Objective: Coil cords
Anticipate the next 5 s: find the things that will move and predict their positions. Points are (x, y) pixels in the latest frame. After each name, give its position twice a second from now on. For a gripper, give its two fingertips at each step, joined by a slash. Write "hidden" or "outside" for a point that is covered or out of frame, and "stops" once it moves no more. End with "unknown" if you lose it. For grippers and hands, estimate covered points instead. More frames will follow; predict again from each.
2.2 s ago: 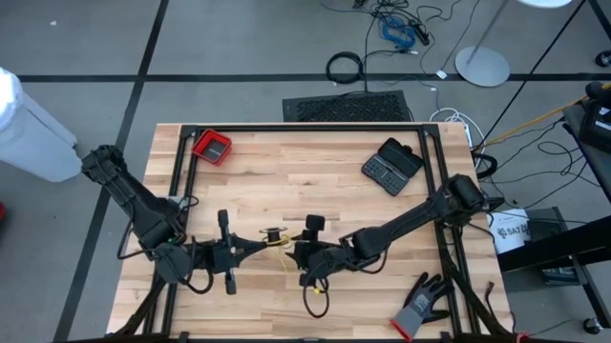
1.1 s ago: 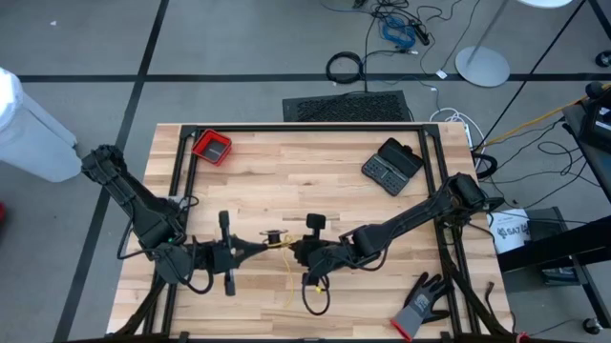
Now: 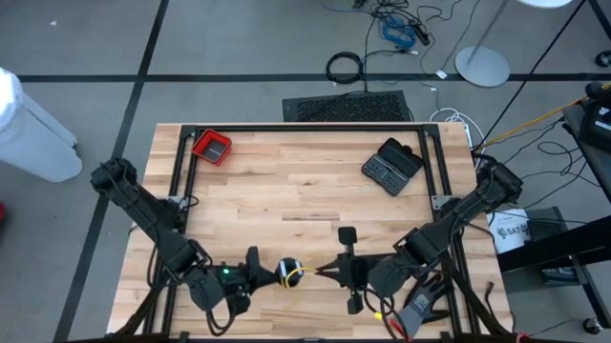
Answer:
black spool: (289, 272) (292, 294) (290, 313) (286, 307) (282, 300) (279, 293) (277, 286) (265, 271) (258, 261) stops
yellow cord: (295, 278) (292, 277) (288, 273) (295, 273) (301, 273) (306, 273) (311, 274) stops
robot's left gripper: (280, 279)/(280, 279) (281, 299)/(281, 299) (277, 318)/(277, 318) (275, 325)/(275, 325) (273, 314)/(273, 314) (267, 302)/(267, 302) (268, 291)/(268, 291) (261, 279)/(261, 279) (246, 265)/(246, 265) stops
robot's right gripper: (316, 270)/(316, 270) (311, 257)/(311, 257) (300, 250)/(300, 250) (298, 248)/(298, 248) (318, 260)/(318, 260) (330, 271)/(330, 271) (341, 275)/(341, 275) (348, 277)/(348, 277) (353, 273)/(353, 273) stops

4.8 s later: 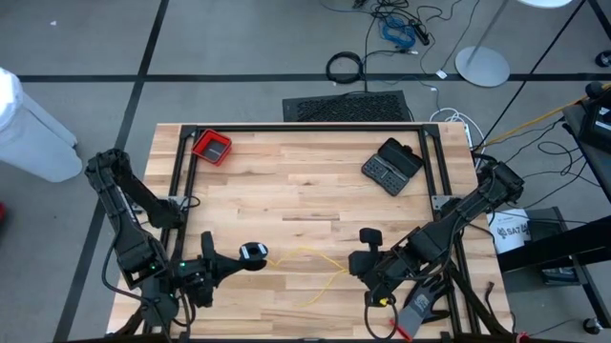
black spool: (254, 256) (263, 270) (266, 280) (270, 280) (272, 266) (274, 257) (273, 258) (273, 259) (276, 271) (282, 282) (289, 281)
yellow cord: (312, 270) (315, 272) (314, 280) (310, 282) (304, 277) (300, 276) (300, 277) (301, 277) (303, 276) stops
robot's left gripper: (245, 265)/(245, 265) (253, 277)/(253, 277) (257, 285)/(257, 285) (257, 296)/(257, 296) (265, 272)/(265, 272) (264, 267)/(264, 267) (264, 267)/(264, 267) (264, 267)/(264, 267) (257, 286)/(257, 286) (272, 289)/(272, 289) (277, 294)/(277, 294)
robot's right gripper: (352, 272)/(352, 272) (352, 272)/(352, 272) (348, 271)/(348, 271) (329, 275)/(329, 262) (305, 290)/(302, 271) (298, 285)/(295, 269) (295, 277)/(294, 268) (297, 269)/(297, 268) (304, 272)/(304, 269) (303, 292)/(303, 278) (303, 286)/(303, 274)

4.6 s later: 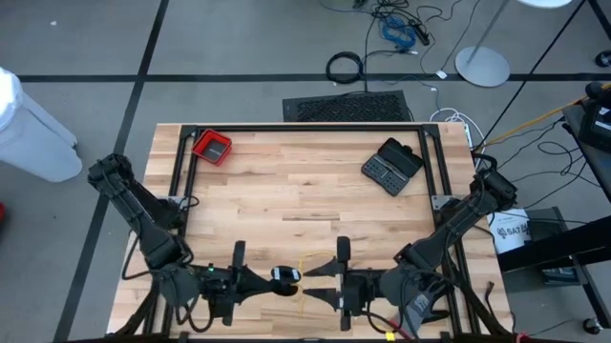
black spool: (285, 281) (290, 280) (297, 279) (298, 275) (307, 261) (325, 254) (335, 259) (345, 265) stops
yellow cord: (305, 274) (308, 276) (311, 278) (310, 279) (313, 279) (319, 275) (322, 274) stops
robot's left gripper: (274, 289)/(274, 289) (278, 293)/(278, 293) (287, 286)/(287, 286) (288, 283)/(288, 284) (288, 268)/(287, 281) (296, 273)/(293, 292) (321, 275)/(318, 292) (328, 270)/(325, 285) (332, 264)/(330, 280) (335, 267)/(333, 280) (336, 266)/(335, 277)
robot's right gripper: (303, 289)/(303, 275) (303, 286)/(303, 274) (300, 279)/(300, 270) (301, 269)/(301, 269) (311, 257)/(311, 257) (337, 247)/(337, 247) (343, 253)/(343, 253) (354, 259)/(354, 259) stops

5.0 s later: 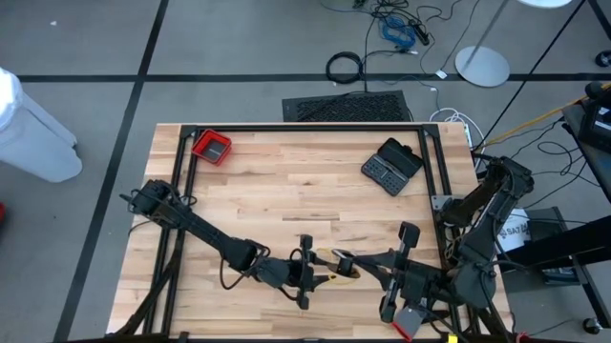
black spool: (345, 265) (344, 266) (344, 266) (344, 267) (341, 275) (334, 273) (328, 269) (325, 269) (325, 265) (323, 259) (313, 236)
yellow cord: (325, 273) (321, 273) (318, 273) (313, 271) (303, 265) (296, 265) (294, 266) (293, 267) (294, 269) (296, 264) (297, 258)
robot's left gripper: (336, 266)/(335, 277) (334, 269)/(334, 269) (328, 255)/(328, 255) (311, 236)/(311, 236) (295, 229)/(295, 229) (282, 229)/(282, 230) (281, 228)/(281, 228) (283, 233)/(283, 233) (288, 245)/(288, 245) (293, 230)/(293, 230) (294, 230)/(294, 230)
robot's right gripper: (354, 259)/(354, 259) (354, 259)/(354, 259) (353, 260)/(353, 260) (354, 261)/(354, 261) (351, 263)/(351, 263) (335, 264)/(335, 264) (335, 260)/(335, 260) (326, 262)/(326, 262) (326, 258)/(326, 258) (323, 254)/(323, 254) (316, 227)/(316, 227)

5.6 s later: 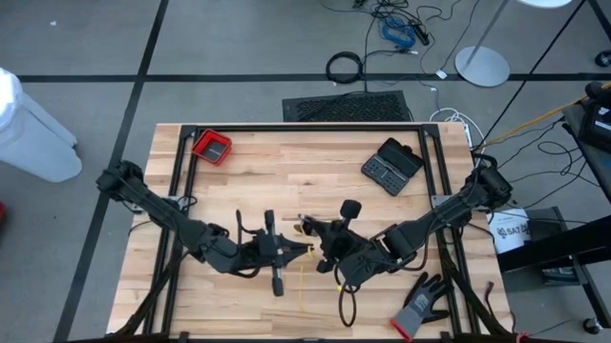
black spool: (306, 226) (307, 226) (314, 221) (318, 226) (323, 235) (323, 235) (320, 231) (321, 229) (322, 227) (324, 231) (328, 240)
yellow cord: (305, 258) (309, 258) (313, 258) (316, 261) (317, 264) (317, 263) (319, 260) (321, 259) (323, 257) (322, 261) (319, 269)
robot's left gripper: (313, 248)/(313, 248) (319, 256)/(319, 256) (320, 255)/(320, 255) (329, 255)/(329, 255) (332, 249)/(332, 249) (336, 249)/(336, 249) (340, 247)/(340, 247) (342, 245)/(342, 245) (343, 248)/(343, 248) (338, 249)/(338, 249) (331, 242)/(331, 242)
robot's right gripper: (311, 220)/(311, 220) (311, 219)/(311, 219) (321, 215)/(321, 215) (323, 216)/(323, 216) (329, 235)/(329, 235) (329, 230)/(329, 230) (327, 227)/(327, 227) (327, 224)/(327, 224) (328, 223)/(328, 223) (326, 228)/(326, 228) (334, 237)/(334, 237)

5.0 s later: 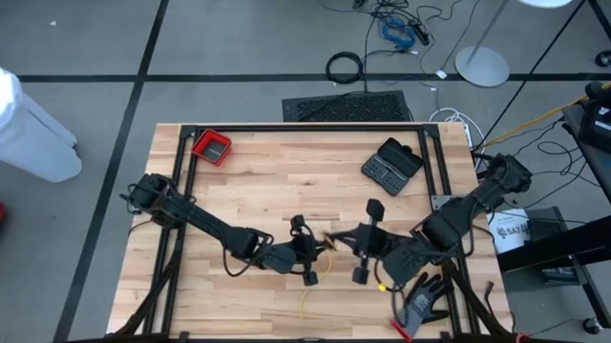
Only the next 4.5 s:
black spool: (328, 240) (340, 254) (342, 252) (342, 250) (338, 253) (336, 252) (339, 250) stops
robot's left gripper: (331, 242)/(331, 242) (326, 237)/(326, 237) (323, 240)/(323, 240) (321, 241)/(321, 241) (319, 238)/(319, 238) (319, 242)/(319, 242) (311, 231)/(312, 242) (308, 239)/(309, 250) (303, 260)/(302, 272) (304, 264)/(303, 278)
robot's right gripper: (334, 237)/(334, 237) (343, 248)/(343, 248) (344, 244)/(344, 244) (346, 242)/(346, 242) (343, 247)/(343, 247) (342, 245)/(342, 245) (343, 244)/(343, 244) (348, 244)/(348, 244) stops

